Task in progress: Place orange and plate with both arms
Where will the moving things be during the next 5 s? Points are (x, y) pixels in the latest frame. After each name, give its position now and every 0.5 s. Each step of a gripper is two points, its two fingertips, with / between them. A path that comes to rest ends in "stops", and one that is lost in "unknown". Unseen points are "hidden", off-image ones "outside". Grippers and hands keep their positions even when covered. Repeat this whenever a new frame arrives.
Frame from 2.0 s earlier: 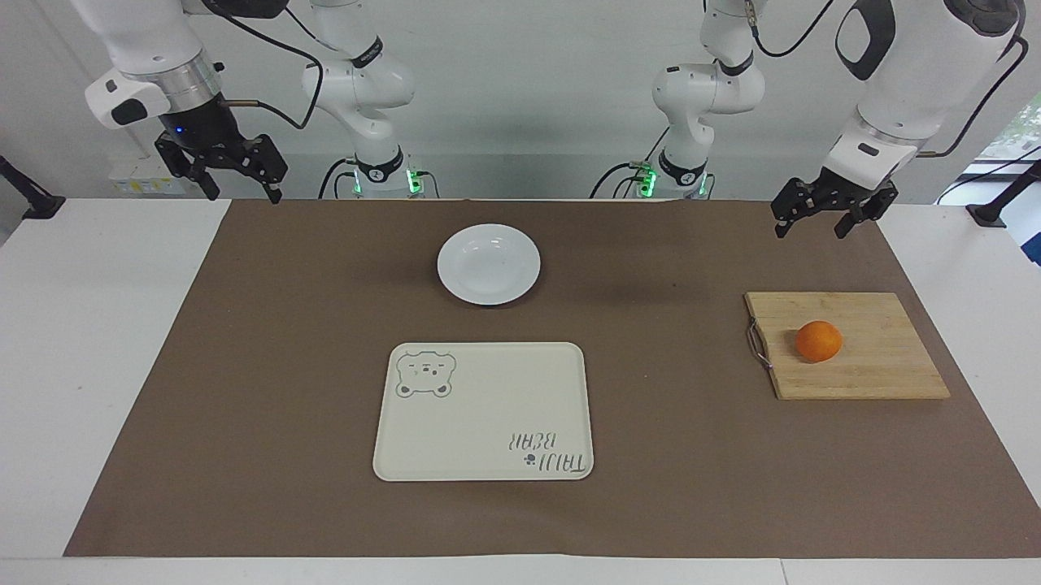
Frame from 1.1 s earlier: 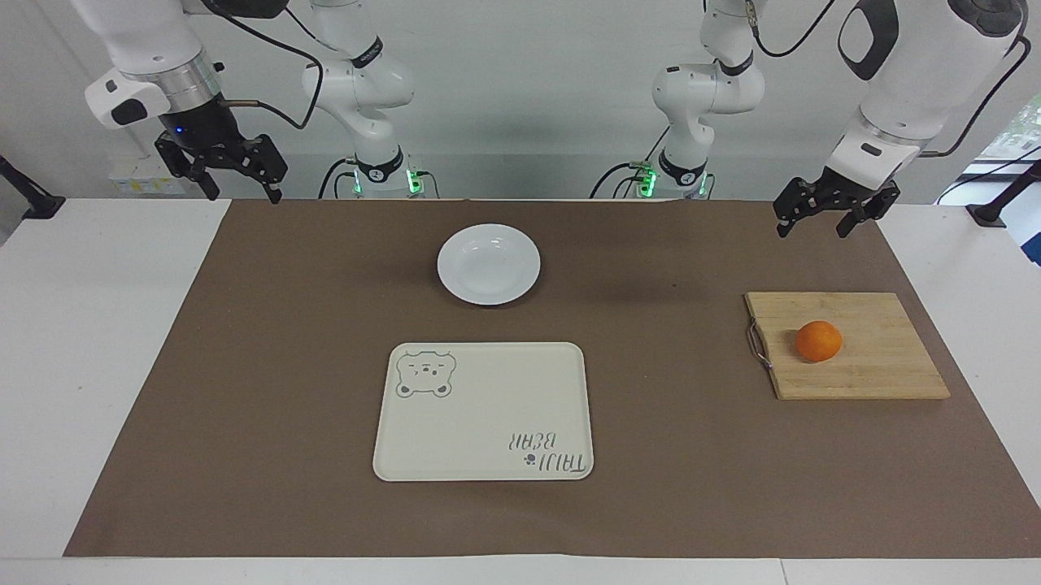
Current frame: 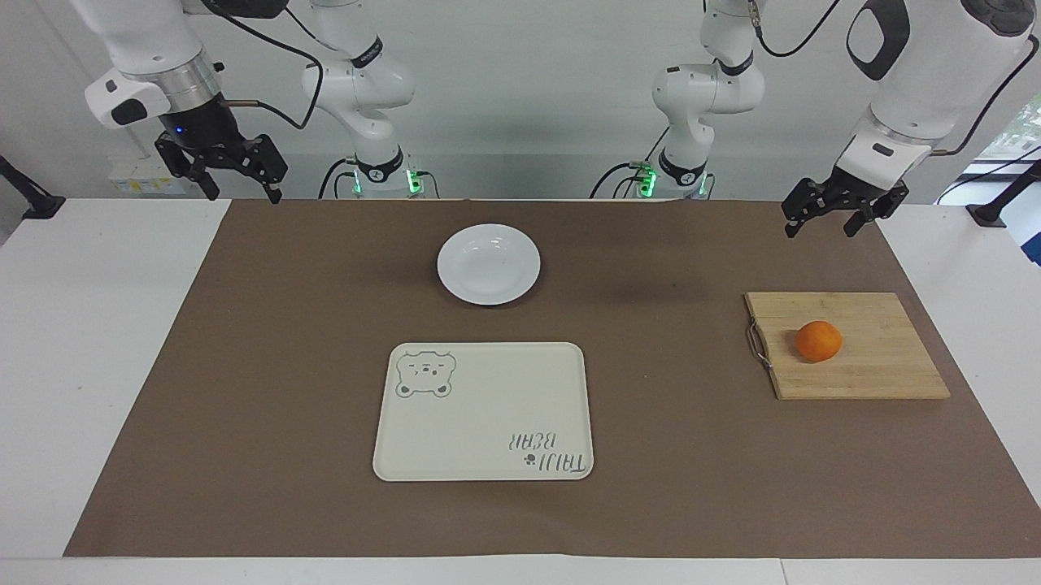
orange: (818, 341) (818, 341) (818, 341) (818, 341) (818, 341) (818, 341) (818, 341) (820, 340) (830, 327) (853, 283) (865, 252)
robot's left gripper: (793, 233)/(848, 231) (794, 234)/(849, 232) (814, 238)/(870, 239) (839, 269)/(894, 272) (818, 305)/(867, 309) (801, 328)/(848, 332) (796, 341)/(842, 345) (797, 348)/(832, 351) (806, 336)/(842, 337) (827, 289)/(867, 289) (836, 257)/(879, 257)

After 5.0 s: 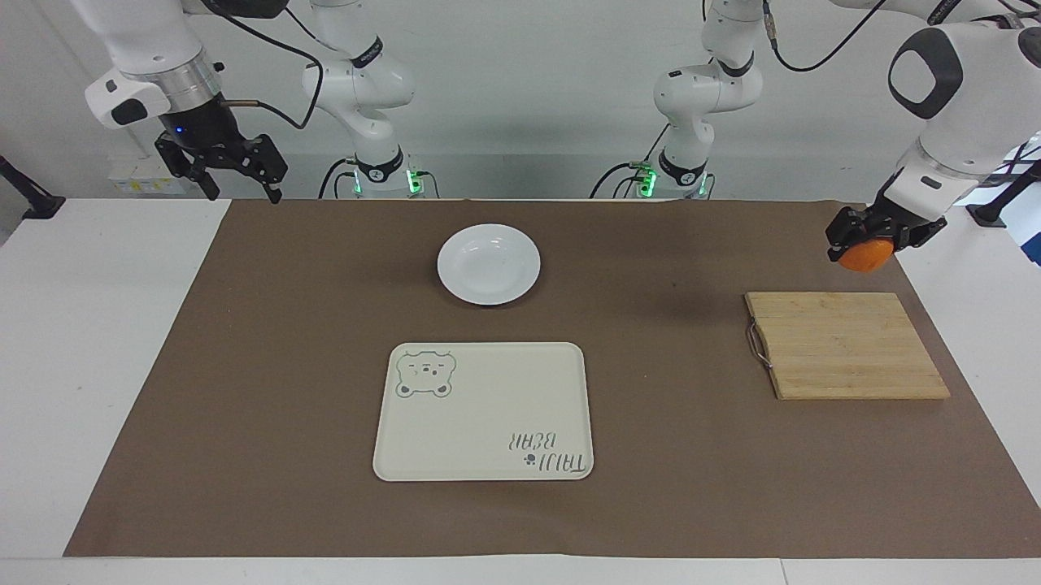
orange: (865, 252) (798, 256) (706, 255) (622, 254) (558, 254) (521, 251) (501, 259) stops
robot's left gripper: (836, 257)/(879, 257) (773, 264)/(815, 262) (681, 261)/(721, 258) (604, 264)/(642, 260) (533, 263)/(568, 260) (497, 261)/(530, 260) (481, 267)/(512, 266) (473, 269)/(513, 269) (489, 267)/(532, 265) (555, 293)/(601, 290) (675, 291)/(725, 293)

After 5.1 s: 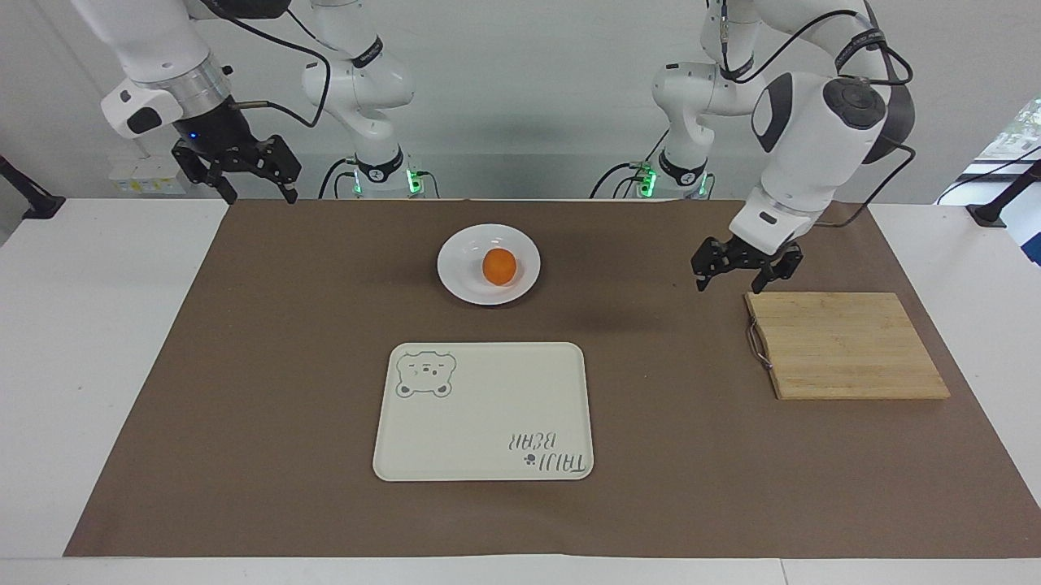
orange: (499, 267) (499, 267) (499, 267) (499, 267) (499, 267) (499, 267) (500, 267) (504, 270) (511, 276) (513, 289) (509, 323)
white plate: (490, 263) (490, 263) (490, 263) (490, 263) (490, 263) (490, 263) (491, 263) (494, 263) (498, 266) (499, 282) (498, 314)
robot's left gripper: (703, 288)/(754, 290) (764, 265)/(817, 267) (786, 237)/(843, 237) stops
robot's right gripper: (236, 200)/(292, 200) (316, 226)/(360, 212) (377, 259)/(408, 241) (409, 271)/(430, 250) (432, 283)/(450, 262) (446, 280)/(464, 260) (449, 273)/(464, 257) (459, 266)/(460, 265) (460, 271)/(461, 270) (461, 282)/(462, 281) (455, 315)/(455, 314)

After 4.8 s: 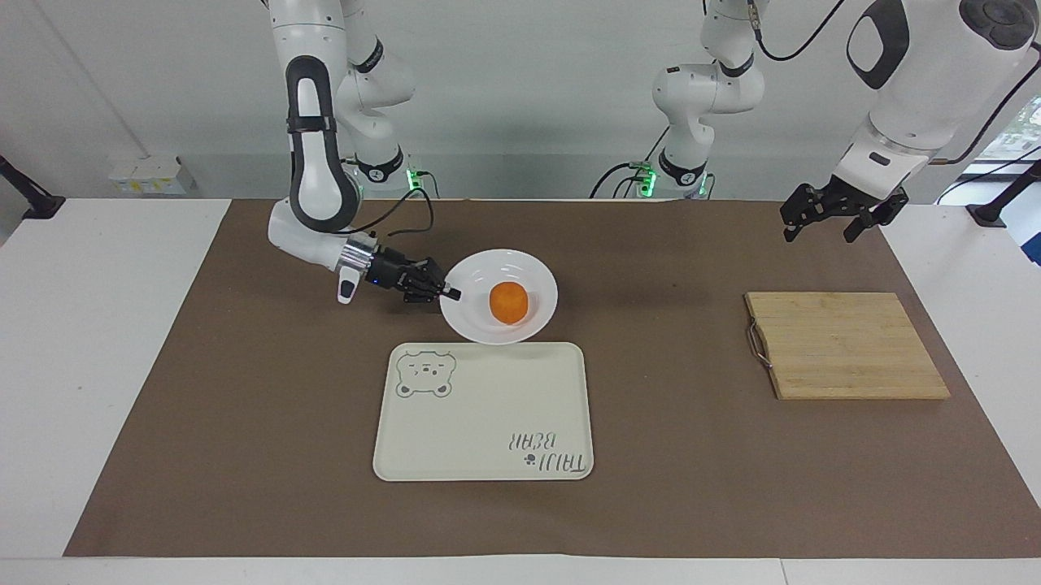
orange: (509, 302) (508, 349) (493, 404) (501, 412) stops
white plate: (499, 296) (495, 337) (482, 387) (488, 396) stops
robot's right gripper: (459, 298)/(460, 297) (450, 335)/(451, 334) (438, 381)/(438, 381) (444, 394)/(445, 393) (448, 392)/(449, 392) (430, 393)/(445, 385) (393, 389)/(425, 377) (331, 373)/(376, 368) (285, 321)/(332, 328) (218, 269)/(267, 275) (205, 215)/(260, 220)

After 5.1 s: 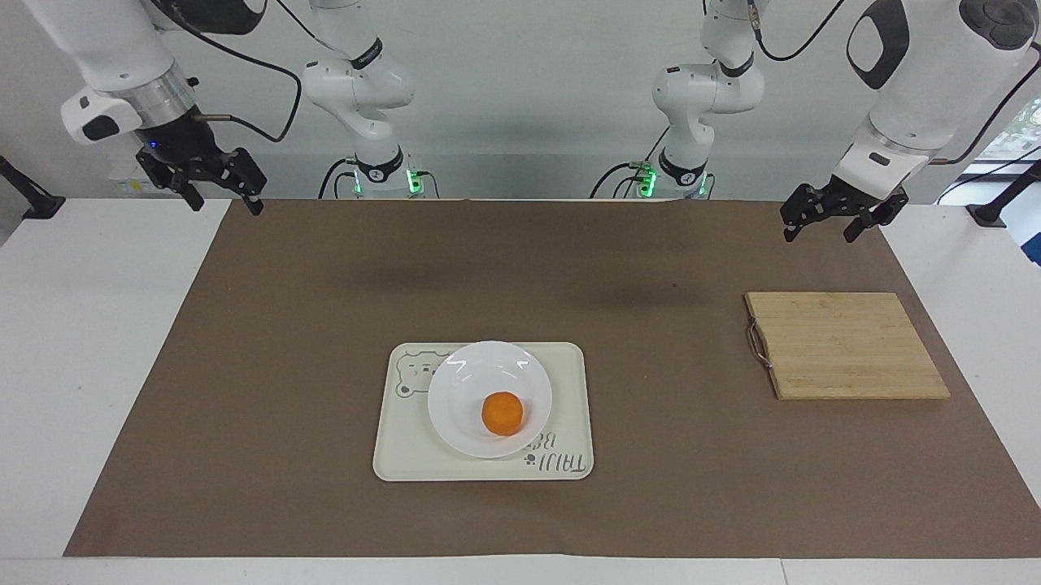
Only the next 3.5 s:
robot's right gripper: (200, 206)/(256, 210) (186, 186)/(246, 192) (211, 186)/(272, 190) (220, 181)/(280, 184) stops

